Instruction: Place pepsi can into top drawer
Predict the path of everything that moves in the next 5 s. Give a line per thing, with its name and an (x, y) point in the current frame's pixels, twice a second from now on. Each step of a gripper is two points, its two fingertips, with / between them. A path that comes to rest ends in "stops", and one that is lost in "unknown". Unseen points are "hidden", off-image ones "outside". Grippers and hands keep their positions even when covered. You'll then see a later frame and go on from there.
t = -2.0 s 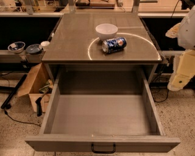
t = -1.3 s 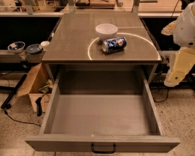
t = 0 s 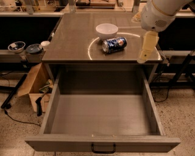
robot gripper: (141, 62)/(133, 20) (136, 58)/(127, 21) (133, 56)/(125, 20) (131, 53)/(124, 18) (128, 50)/(121, 16) (126, 48)/(118, 17) (123, 50)/(116, 21) (124, 55)/(119, 28) (124, 58)/(119, 32) (123, 58)/(118, 34) (121, 55)/(117, 37)

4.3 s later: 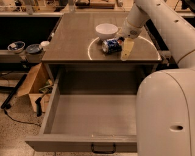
blue pepsi can: (114, 45) (114, 46) (113, 47) (113, 47) (113, 48) (113, 48) (117, 51) (123, 58) (125, 68) (125, 77) (123, 85)
robot gripper: (123, 59)/(119, 33) (122, 56)/(118, 36) (120, 54)/(117, 39) (119, 52)/(116, 41) (119, 52)/(116, 41) (120, 52)/(117, 42) (124, 56)/(121, 45) (130, 64)/(128, 52) (131, 75)/(130, 62) (130, 84)/(130, 73) (128, 92)/(128, 81)

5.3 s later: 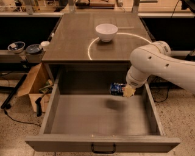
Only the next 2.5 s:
blue pepsi can: (122, 90) (121, 92) (120, 95) (120, 97) (122, 97) (123, 97)
robot gripper: (126, 96)/(126, 86) (125, 99)/(125, 89) (125, 101)/(124, 91) (124, 103)/(124, 93) stops

